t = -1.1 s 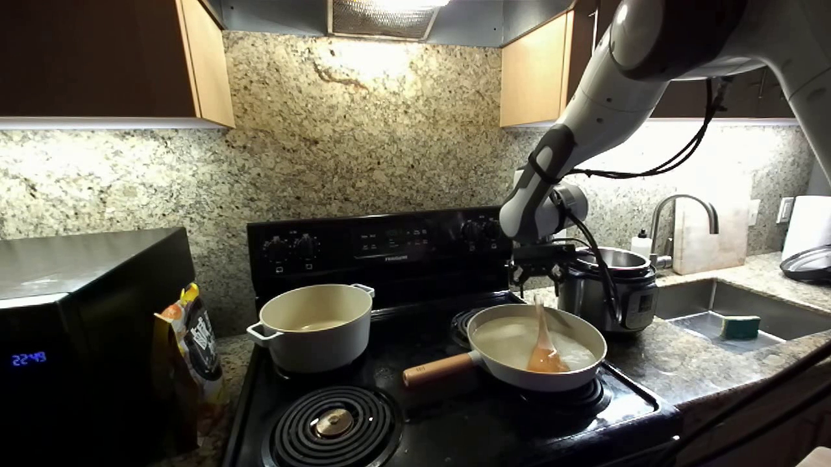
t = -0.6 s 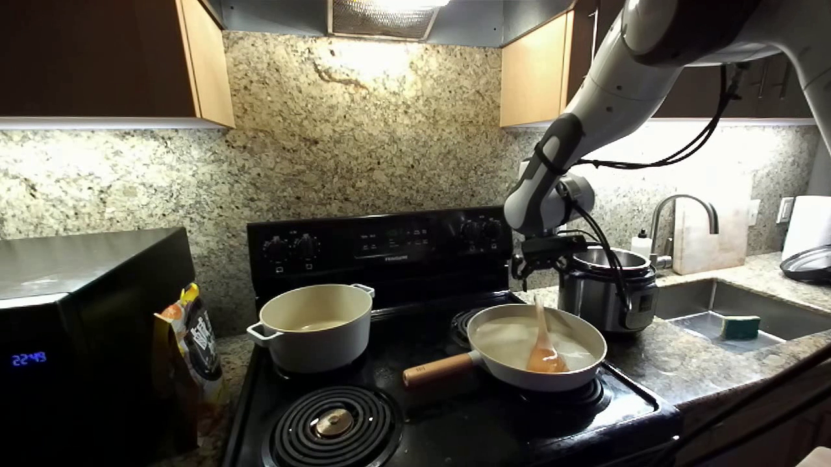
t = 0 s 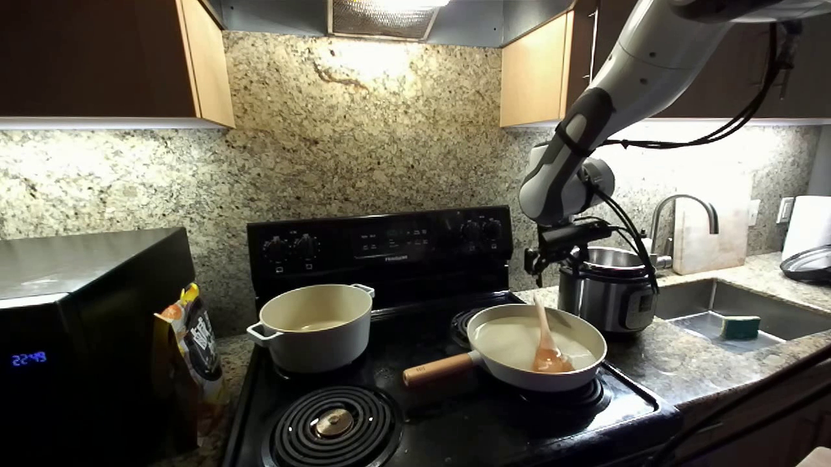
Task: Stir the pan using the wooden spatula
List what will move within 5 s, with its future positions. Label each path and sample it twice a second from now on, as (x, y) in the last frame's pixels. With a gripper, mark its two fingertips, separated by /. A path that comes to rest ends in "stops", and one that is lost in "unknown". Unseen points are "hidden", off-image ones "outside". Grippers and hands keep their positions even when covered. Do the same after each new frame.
gripper: (574, 278)/(541, 285) (591, 274)/(558, 287) (600, 259)/(569, 275) (599, 243)/(566, 260) (604, 242)/(571, 260) (627, 243)/(594, 265) (648, 238)/(617, 264) (653, 228)/(623, 256) (656, 219)/(626, 246) (656, 225)/(629, 250) (659, 228)/(632, 252)

